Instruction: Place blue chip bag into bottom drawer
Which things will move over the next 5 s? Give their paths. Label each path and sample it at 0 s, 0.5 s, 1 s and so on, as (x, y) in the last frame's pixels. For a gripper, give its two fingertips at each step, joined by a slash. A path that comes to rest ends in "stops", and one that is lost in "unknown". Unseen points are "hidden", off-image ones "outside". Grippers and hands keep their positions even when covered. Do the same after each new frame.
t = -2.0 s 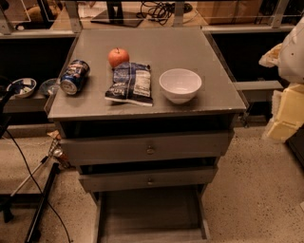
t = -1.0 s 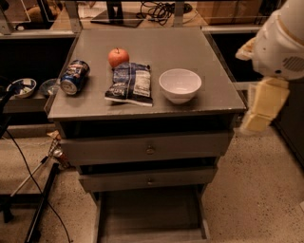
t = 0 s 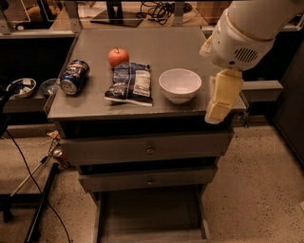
robot gripper: (212, 121)/(202, 52) (194, 113)/(189, 51) (176, 105)/(177, 49) (166, 103)/(166, 49) (147, 97)/(148, 49) (146, 96)/(147, 50) (140, 91)/(142, 53) (137, 93)/(139, 55) (134, 94)/(137, 58) (130, 94)/(134, 62) (127, 94)/(131, 66)

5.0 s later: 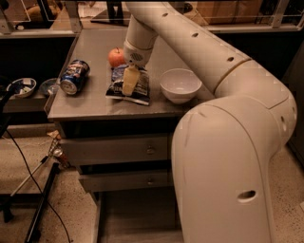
blue chip bag: (129, 84) (129, 84) (128, 84) (128, 84) (130, 71) (131, 61) (129, 65) (130, 83) (130, 93) (133, 94) (143, 105)
robot gripper: (127, 94)/(131, 66) (127, 93)/(130, 71) (127, 92)/(129, 77) (127, 91)/(129, 80) (128, 78)/(130, 69) (128, 66)/(130, 59) (127, 70)/(129, 62) (127, 89)/(129, 81) (127, 98)/(129, 90) (129, 99)/(131, 91) (139, 111)/(141, 103)

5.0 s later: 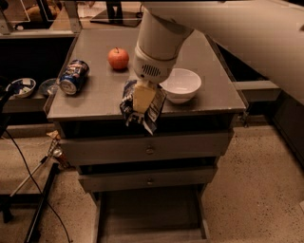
blue chip bag: (143, 105) (148, 121) (149, 137) (147, 154) (146, 171) (144, 184) (141, 201) (140, 208) (140, 212) (145, 216) (152, 218)
robot gripper: (139, 111)/(141, 103) (144, 127)/(146, 118) (145, 143)/(147, 135) (143, 160)/(145, 152) (141, 177)/(143, 168) (138, 189)/(141, 181) (135, 206)/(139, 198) (135, 213)/(138, 206) (135, 217)/(138, 210) (140, 220)/(143, 213) (146, 222)/(149, 215)

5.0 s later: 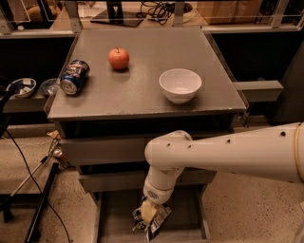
blue chip bag: (152, 218) (151, 219) (150, 220) (157, 222) (163, 224) (162, 229) (163, 233) (161, 231) (161, 231) (162, 231) (163, 233)
robot gripper: (146, 222)/(149, 215) (145, 222)/(148, 216) (144, 222)/(148, 216) (152, 223)/(154, 218) (159, 225)/(161, 220) (157, 230)/(160, 226) (158, 234)/(160, 229) (156, 232)/(159, 227) (156, 232)/(159, 227) (158, 233)/(160, 228) (160, 236)/(161, 231)

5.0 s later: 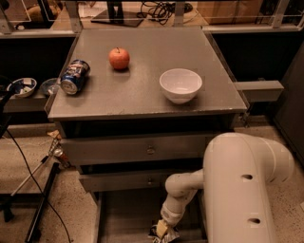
blue chip bag: (163, 233) (165, 234) (171, 233) (175, 231) (174, 230) (170, 229) (166, 228) (163, 228) (161, 228) (160, 228) (165, 229)
robot gripper: (160, 236)/(161, 231) (161, 237)/(163, 231) (167, 235)/(168, 230) (171, 232)/(173, 227) (171, 231)/(172, 226) (167, 230)/(168, 225) (163, 228)/(164, 224) (159, 227)/(161, 223) (158, 228)/(159, 224) (155, 228)/(159, 224) (152, 228)/(162, 224)

